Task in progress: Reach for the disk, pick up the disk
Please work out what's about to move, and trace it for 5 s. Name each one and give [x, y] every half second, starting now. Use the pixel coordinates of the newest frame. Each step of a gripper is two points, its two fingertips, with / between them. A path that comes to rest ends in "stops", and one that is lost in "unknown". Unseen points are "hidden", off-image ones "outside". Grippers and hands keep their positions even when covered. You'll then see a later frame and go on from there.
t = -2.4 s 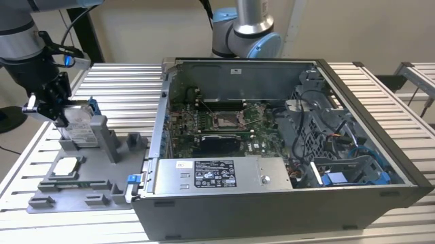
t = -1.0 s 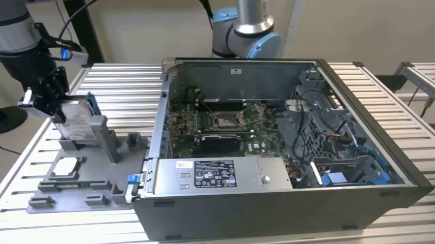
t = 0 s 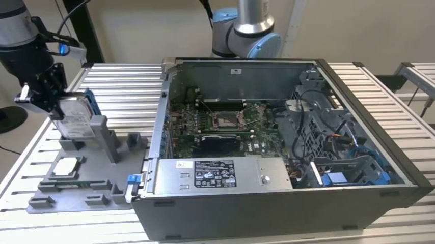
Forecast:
hard disk in blue caddy: [77, 117] [76, 116] [75, 114] [74, 112] [73, 110] [72, 108] [71, 105] [70, 103] [69, 100] [68, 98] [67, 96]
gripper: [63, 116]/[63, 116] [62, 114]/[62, 114] [61, 112]/[61, 112] [60, 110]/[60, 110] [58, 107]/[58, 107] [57, 105]/[57, 105] [55, 103]/[55, 103] [54, 100]/[54, 100] [53, 98]/[53, 98] [51, 96]/[51, 96] [50, 94]/[50, 94]

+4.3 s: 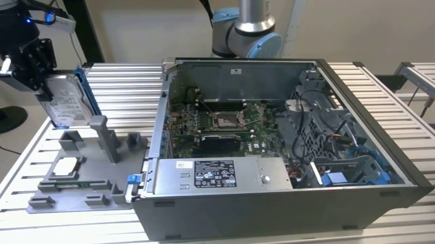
hard disk in blue caddy: [68, 99] [67, 97] [66, 95] [65, 93] [64, 91] [63, 88] [62, 85] [60, 82] [58, 79] [57, 75] [55, 72]
gripper: [52, 97]/[52, 97] [51, 95]/[51, 95] [50, 93]/[50, 93] [48, 90]/[48, 90] [47, 88]/[47, 88] [45, 86]/[45, 86] [44, 83]/[44, 83] [42, 79]/[42, 79] [40, 76]/[40, 76] [37, 72]/[37, 72] [35, 68]/[35, 68]

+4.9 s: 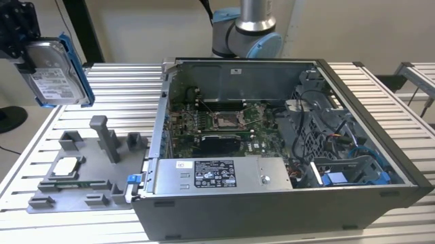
hard disk in blue caddy: [55, 73] [53, 69] [51, 66] [49, 63] [48, 60] [45, 56] [43, 52] [41, 49] [39, 45] [37, 41] [35, 37]
gripper: [36, 69]/[36, 69] [33, 65]/[33, 65] [31, 62]/[31, 62] [29, 58]/[29, 58] [27, 55]/[27, 55] [25, 51]/[25, 51] [22, 46]/[22, 46] [19, 41]/[19, 41] [16, 37]/[16, 37] [14, 33]/[14, 33] [11, 29]/[11, 29]

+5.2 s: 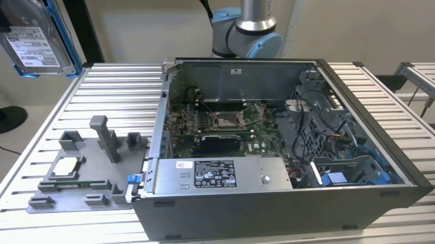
hard disk in blue caddy: [34, 36] [32, 32] [30, 29] [30, 28] [29, 27] [29, 26] [30, 26] [34, 26] [41, 26] [48, 26] [56, 26]
gripper: [10, 27]/[10, 27] [7, 22]/[7, 22] [5, 17]/[5, 17] [3, 15]/[3, 15] [3, 15]/[3, 15] [3, 15]/[3, 15] [5, 15]/[5, 15] [11, 15]/[11, 15] [21, 16]/[21, 16] [30, 16]/[30, 16] [39, 16]/[39, 16]

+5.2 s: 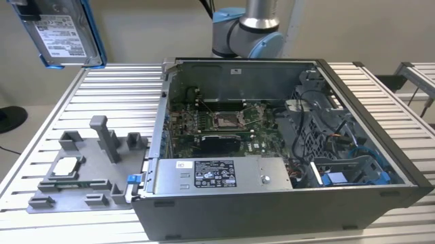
hard disk in blue caddy: [59, 26] [65, 26] [72, 26] [77, 26] [82, 26] [87, 26] [91, 26] [96, 26] [101, 26] [108, 26] [114, 26]
gripper: [43, 16]/[43, 16] [51, 16]/[51, 16] [58, 16]/[58, 16] [63, 16]/[63, 16] [68, 16]/[68, 16] [74, 16]/[74, 16] [79, 16]/[79, 16] [84, 16]/[84, 16] [88, 17]/[88, 17] [93, 17]/[93, 17] [102, 17]/[102, 17]

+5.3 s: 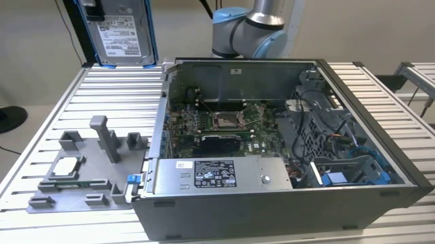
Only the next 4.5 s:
hard disk in blue caddy: [118, 26] [125, 26] [132, 26] [141, 26] [151, 26] [163, 26] [174, 26] [185, 26] [196, 26] [206, 26]
gripper: [108, 17]/[108, 17] [116, 17]/[116, 17] [123, 17]/[123, 17] [133, 17]/[133, 17] [145, 17]/[145, 17] [158, 17]/[158, 17] [170, 17]/[170, 17] [181, 17]/[181, 17] [191, 17]/[191, 17] [201, 17]/[201, 17]

